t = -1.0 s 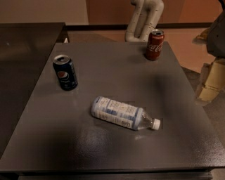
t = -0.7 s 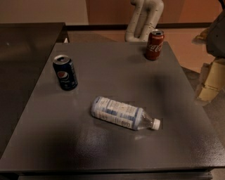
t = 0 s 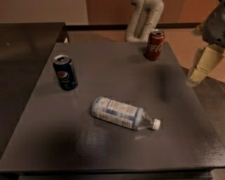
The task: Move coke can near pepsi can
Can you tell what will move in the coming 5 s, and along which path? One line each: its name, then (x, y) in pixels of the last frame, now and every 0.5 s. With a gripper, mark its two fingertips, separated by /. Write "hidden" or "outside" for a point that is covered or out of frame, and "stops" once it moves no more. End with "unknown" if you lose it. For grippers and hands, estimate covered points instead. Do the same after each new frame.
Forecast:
red Coca-Cola can: (155, 45) (155, 45) (155, 45) (155, 45) (155, 45) (155, 45) (155, 45) (152, 46) (150, 45) (141, 45) (127, 48)
robot gripper: (191, 83)/(193, 32) (181, 72)/(190, 29) (170, 66)/(184, 30) (162, 62)/(176, 33) (153, 58)/(168, 36) (149, 54)/(160, 36) (147, 50)/(155, 37) (147, 48)/(151, 39) (145, 47)/(149, 38) (136, 49)/(140, 38) (124, 53)/(127, 41)

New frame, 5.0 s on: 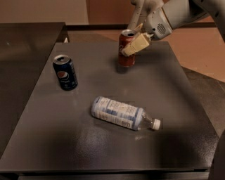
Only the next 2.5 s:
red Coca-Cola can: (127, 48) (116, 57) (108, 62) (101, 64) (96, 65) (94, 65)
robot gripper: (124, 53)/(127, 41) (114, 62)/(115, 49) (106, 67)/(106, 53) (100, 70)/(99, 56) (95, 71)/(94, 57) (93, 70)/(91, 56)

